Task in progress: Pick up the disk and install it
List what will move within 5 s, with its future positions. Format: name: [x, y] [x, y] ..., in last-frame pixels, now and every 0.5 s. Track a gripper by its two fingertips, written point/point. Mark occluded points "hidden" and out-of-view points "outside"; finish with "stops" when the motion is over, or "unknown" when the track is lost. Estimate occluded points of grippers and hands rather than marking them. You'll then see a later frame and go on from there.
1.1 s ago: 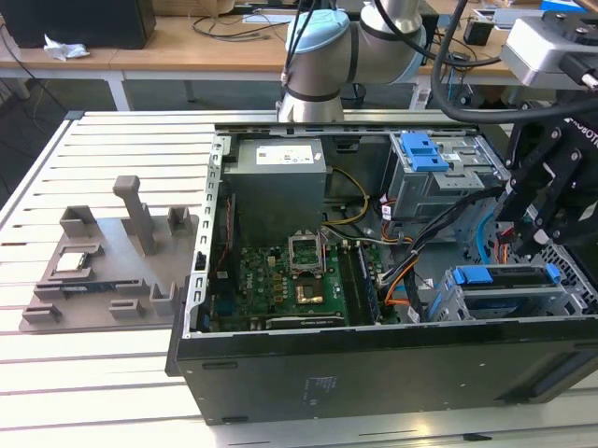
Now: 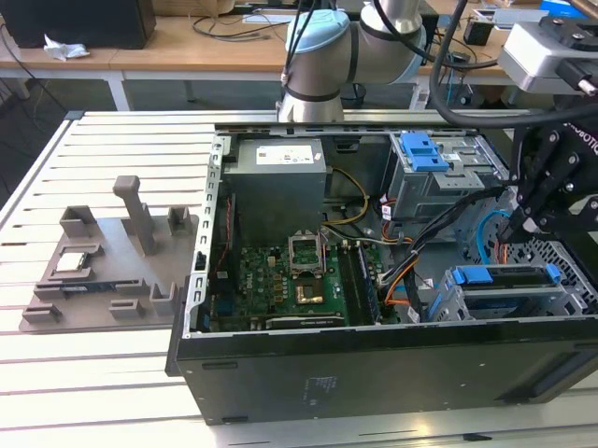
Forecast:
black two-finger gripper: [502, 236]/[506, 242] [511, 236]/[516, 241] [520, 236]/[525, 240] [528, 235]/[534, 240] [537, 235]/[543, 239] [537, 235]/[543, 239] [537, 235]/[543, 239] [536, 234]/[542, 239] [533, 232]/[541, 239] [530, 230]/[540, 239] [524, 228]/[535, 239]

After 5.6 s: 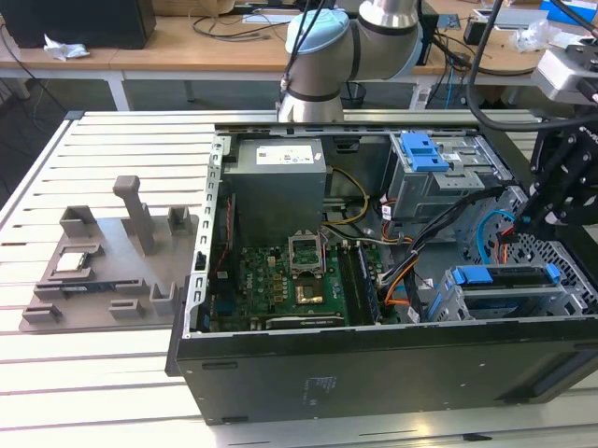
multicolored SATA power cable: [505, 243] [505, 241] [507, 242] [512, 248] [514, 252] stops
black two-finger gripper: [510, 229]/[517, 238] [512, 230]/[517, 237] [515, 236]/[520, 241] [521, 249]/[525, 253] [522, 258]/[527, 262] [519, 261]/[523, 265] [517, 264]/[521, 268] [516, 265]/[521, 269] [517, 263]/[522, 268] [519, 257]/[527, 265] [522, 250]/[531, 262]

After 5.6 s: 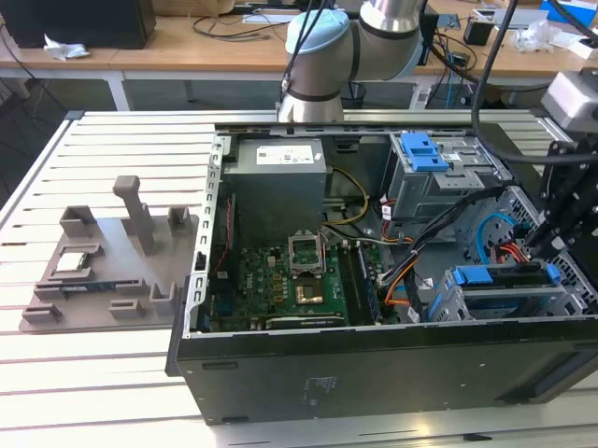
black two-finger gripper: [525, 243]/[536, 258] [529, 234]/[539, 248] [534, 225]/[542, 239] [536, 218]/[544, 233] [530, 215]/[541, 238] [517, 223]/[527, 238] [512, 231]/[519, 240] [510, 235]/[516, 241] [511, 236]/[516, 242] [511, 238]/[516, 243] [510, 243]/[515, 247]

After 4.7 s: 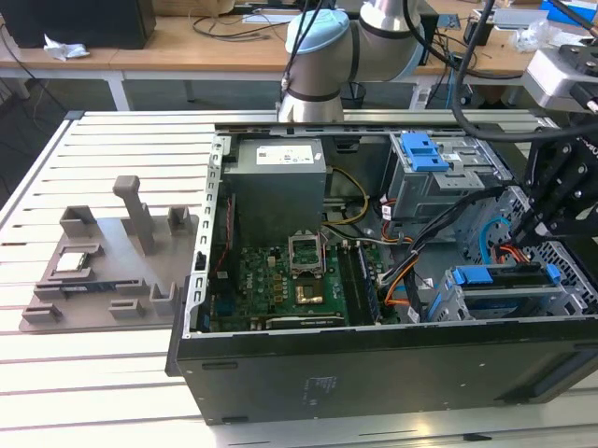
blue SATA data cable: [495, 235] [494, 238] [494, 240] [493, 242] [492, 244] stops
black two-finger gripper: [511, 239]/[516, 244] [510, 245]/[514, 250] [508, 251]/[513, 256] [506, 258]/[511, 262] [505, 263]/[510, 268] [503, 266]/[508, 271] [502, 268]/[507, 272] [501, 268]/[506, 273] [502, 266]/[508, 271] [508, 255]/[514, 261] [514, 243]/[521, 250]

